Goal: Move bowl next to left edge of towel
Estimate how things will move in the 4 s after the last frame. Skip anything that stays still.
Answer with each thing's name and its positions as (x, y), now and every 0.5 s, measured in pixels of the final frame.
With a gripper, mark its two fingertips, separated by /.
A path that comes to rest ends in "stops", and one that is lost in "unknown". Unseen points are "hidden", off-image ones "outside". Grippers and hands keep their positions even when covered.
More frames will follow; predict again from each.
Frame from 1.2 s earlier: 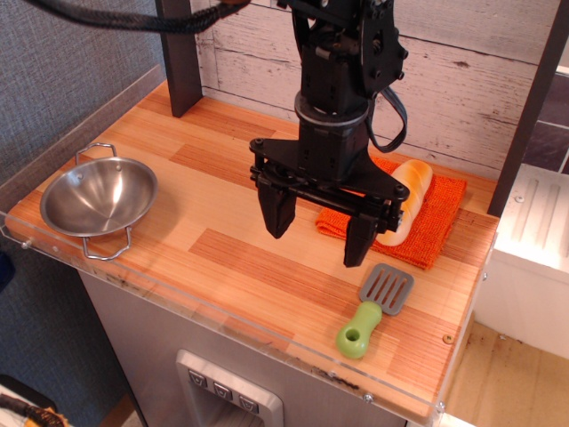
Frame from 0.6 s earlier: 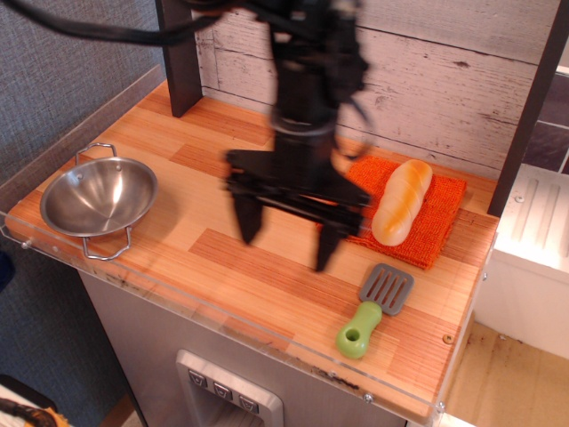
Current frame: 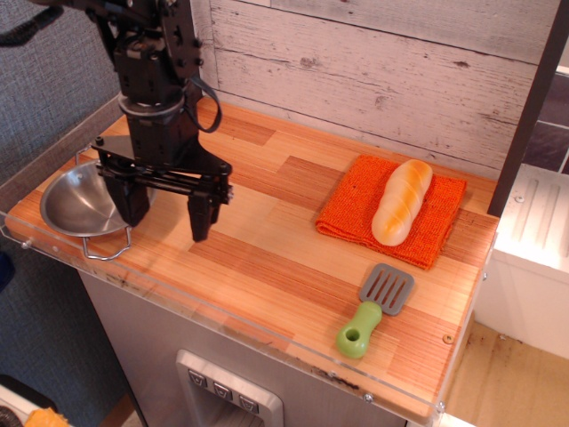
steel bowl with two handles: (100, 198) (100, 198) (103, 198) (113, 189) (123, 174) (227, 106) (260, 144) (261, 167) (256, 173)
black robot gripper: (133, 225)/(199, 240) (128, 209)/(191, 223) (140, 210)/(187, 221) (151, 201)/(176, 207) (160, 173)/(173, 178) (261, 113)/(273, 120) (294, 153)/(306, 160) (280, 181)/(308, 189) (260, 189)/(305, 200)

